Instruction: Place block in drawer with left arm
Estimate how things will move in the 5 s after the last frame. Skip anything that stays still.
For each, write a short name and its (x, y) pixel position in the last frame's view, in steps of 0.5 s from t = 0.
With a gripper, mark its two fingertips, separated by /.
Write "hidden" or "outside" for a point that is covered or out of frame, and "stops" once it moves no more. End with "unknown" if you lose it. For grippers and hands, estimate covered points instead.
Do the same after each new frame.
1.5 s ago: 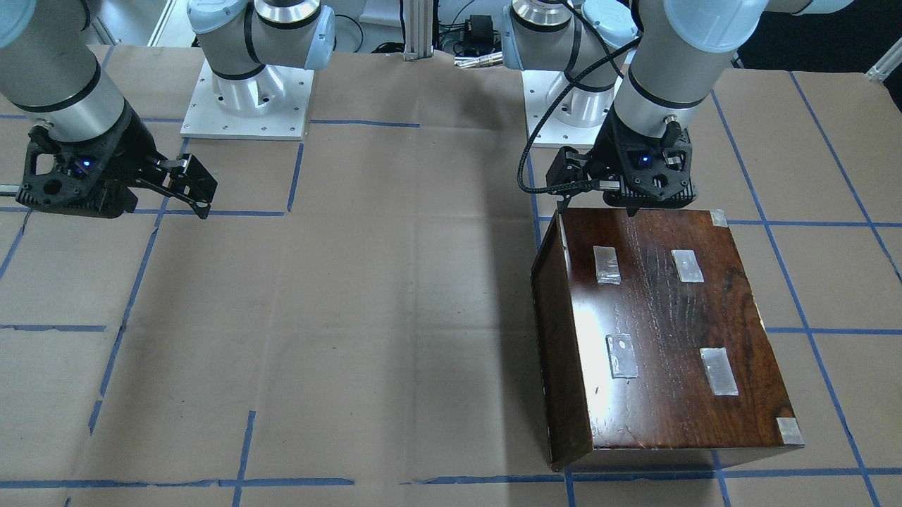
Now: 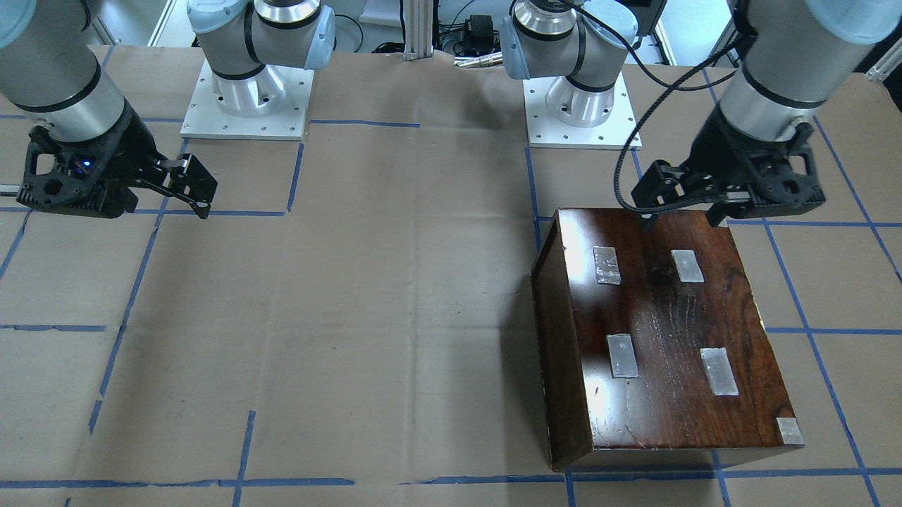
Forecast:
robot's left gripper: (703, 222)/(640, 225) (800, 231)/(740, 235) (857, 239)/(806, 239) (853, 266)/(811, 264) (825, 284)/(784, 276) (804, 293)/(765, 282) (792, 308)/(756, 297) (793, 320)/(758, 311) (785, 330)/(750, 322) (778, 340)/(742, 332) (783, 343)/(745, 335)

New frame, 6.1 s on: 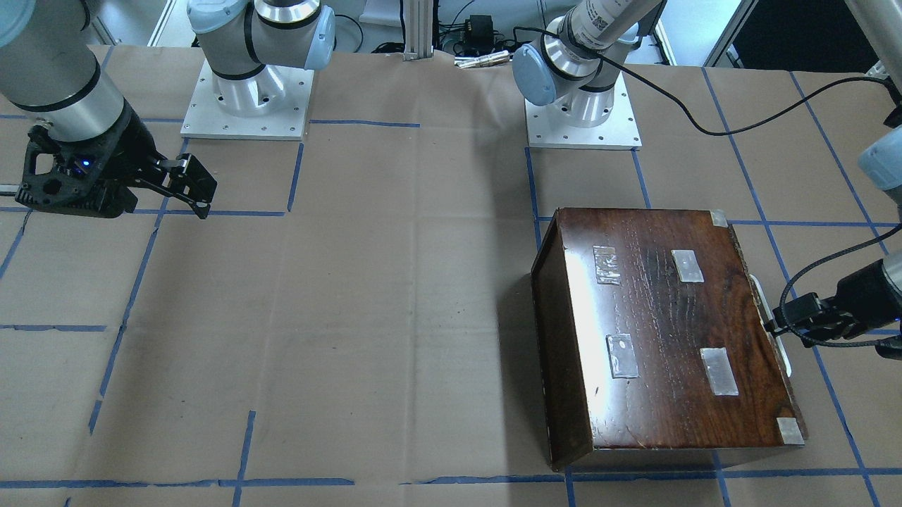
light wooden drawer: (688, 334) (701, 334) (714, 334) (727, 334) (732, 333) (742, 333) (755, 333) (767, 334) stops
robot's left gripper: (800, 342)/(761, 336) (818, 342)/(779, 337) (831, 340)/(791, 336) (843, 339)/(802, 336) (848, 339)/(806, 337) (856, 343)/(813, 341) (869, 339)/(824, 338) (887, 330)/(843, 330) outside/(863, 334) outside/(900, 342) outside

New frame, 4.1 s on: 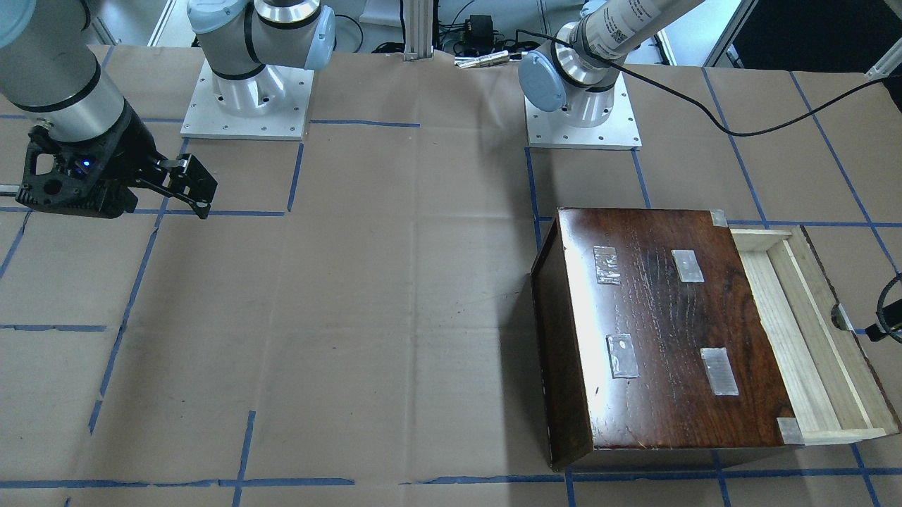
yellow block: hidden hidden hidden hidden hidden hidden hidden hidden hidden (901, 289) (860, 295)
robot's left gripper: outside/(872, 337) outside outside outside outside outside outside outside outside outside (879, 291)/(849, 293)

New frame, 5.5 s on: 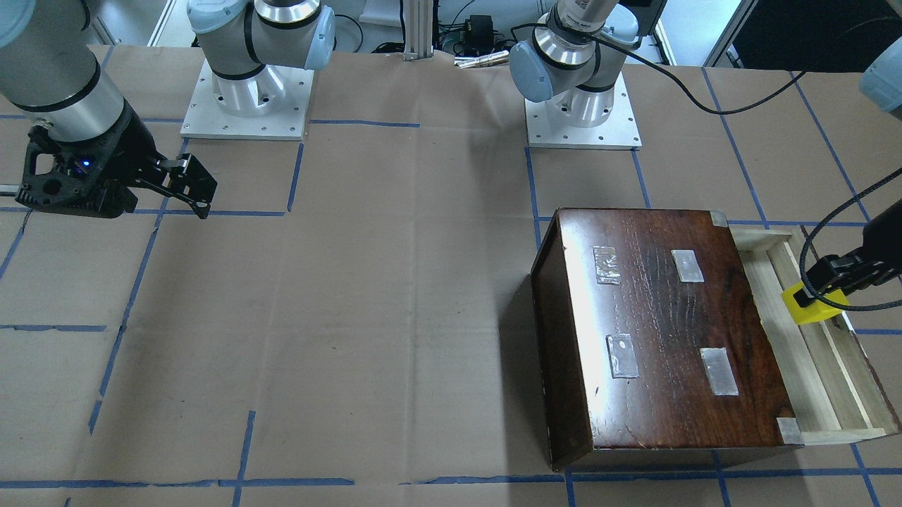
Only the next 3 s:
yellow block: (813, 303) (789, 303) (774, 303) stops
robot's left gripper: (829, 297)/(801, 301) (798, 300)/(770, 303) (820, 295)/(773, 300) (840, 265)/(789, 273) (786, 225)/(735, 238) (688, 212)/(628, 220) (636, 206)/(573, 206)

